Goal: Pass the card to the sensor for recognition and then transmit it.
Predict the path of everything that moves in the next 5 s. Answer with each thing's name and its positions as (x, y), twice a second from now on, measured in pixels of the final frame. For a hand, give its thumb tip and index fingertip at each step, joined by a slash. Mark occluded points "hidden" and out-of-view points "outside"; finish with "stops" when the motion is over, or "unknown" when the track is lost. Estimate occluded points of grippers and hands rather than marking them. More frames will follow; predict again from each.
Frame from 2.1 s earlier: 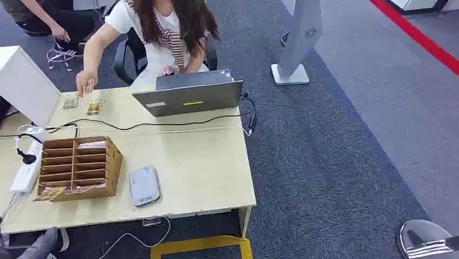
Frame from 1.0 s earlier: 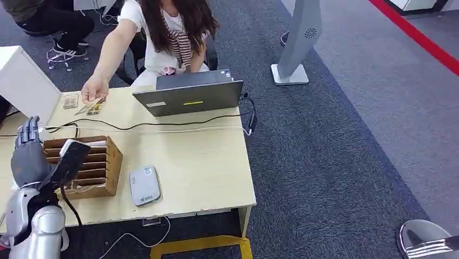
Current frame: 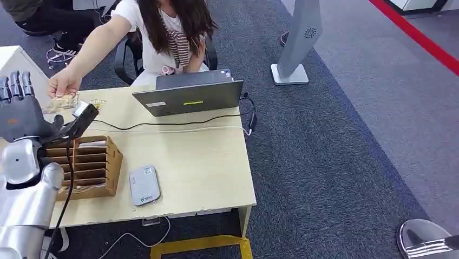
gold patterned card: (61, 103) (67, 103) (74, 104) (94, 115) (123, 138) (133, 150) (136, 161) (139, 171) (142, 173) (135, 147) (101, 87)
left robot hand: (60, 116)/(27, 72) (65, 112)/(44, 82) (71, 109)/(61, 92) (91, 118)/(88, 109) (122, 140)/(119, 131) (131, 152)/(130, 143) (134, 163)/(133, 153) (137, 173)/(136, 163) (141, 176)/(140, 167) (134, 151)/(132, 140) (98, 92)/(95, 80)
human hand on the left: (60, 94)/(52, 97) (82, 90)/(80, 93) (104, 86)/(108, 89) (137, 78)/(141, 82) (165, 71)/(164, 77) (163, 73)/(162, 79) (164, 73)/(163, 79) (164, 74)/(164, 79) (165, 74)/(164, 80) (141, 54)/(145, 64) (95, 52)/(100, 64)

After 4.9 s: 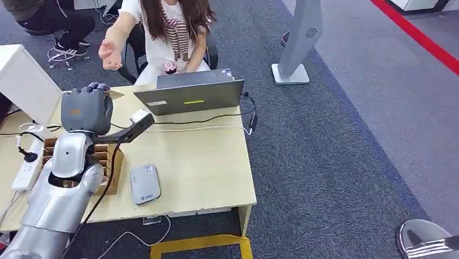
gold patterned card: (110, 94) (64, 57) (70, 66) (100, 64) (100, 77) (112, 95) (120, 102) stops
left robot hand: (108, 99)/(105, 87) (57, 63)/(54, 49) (67, 71)/(65, 57) (97, 92)/(87, 44) (117, 135)/(106, 89) (106, 183)/(99, 138) (94, 195)/(86, 152) (87, 199)/(75, 157) (84, 200)/(71, 159) (86, 200)/(72, 162) (84, 194)/(75, 169)
human hand on the left: (100, 54)/(106, 67) (72, 44)/(75, 55) (70, 57)/(69, 67) (90, 62)/(91, 69) (92, 72)/(86, 74) (109, 86)/(102, 87) (117, 87)/(113, 90) (166, 71)/(164, 77) (179, 66)/(178, 71) (173, 62)/(173, 68) (164, 58)/(165, 64)
human hand on the right: (181, 72)/(177, 77) outside outside outside (179, 69)/(175, 74) outside outside (186, 66)/(181, 73) (185, 67)/(181, 73) (178, 67)/(175, 73) (155, 67)/(153, 72)

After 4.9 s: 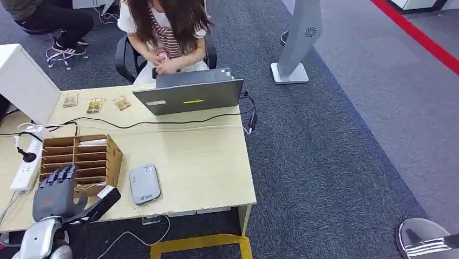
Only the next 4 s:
gold patterned card: (85, 187) (87, 191) (86, 176) (85, 161) (39, 104) (12, 71) (12, 77) (41, 80) (102, 106)
left robot hand: (84, 195)/(74, 167) (83, 192)/(80, 177) (79, 177)/(76, 165) (75, 162)/(72, 152) (32, 107)/(28, 97) (7, 75)/(1, 65) (8, 80)/(1, 68) (23, 88)/(1, 56) (41, 91)/(5, 41)
human hand on the left: (164, 57)/(164, 64) (167, 64)/(170, 67) (155, 55)/(155, 60) (142, 47)/(139, 52) (117, 45)/(109, 50) (84, 49)/(74, 56) (36, 59)/(32, 72) (35, 70)/(30, 81) (98, 99)/(87, 102)
human hand on the right: (159, 66)/(156, 71) (138, 72)/(139, 79) (159, 71)/(157, 77) (179, 70)/(176, 75) stops

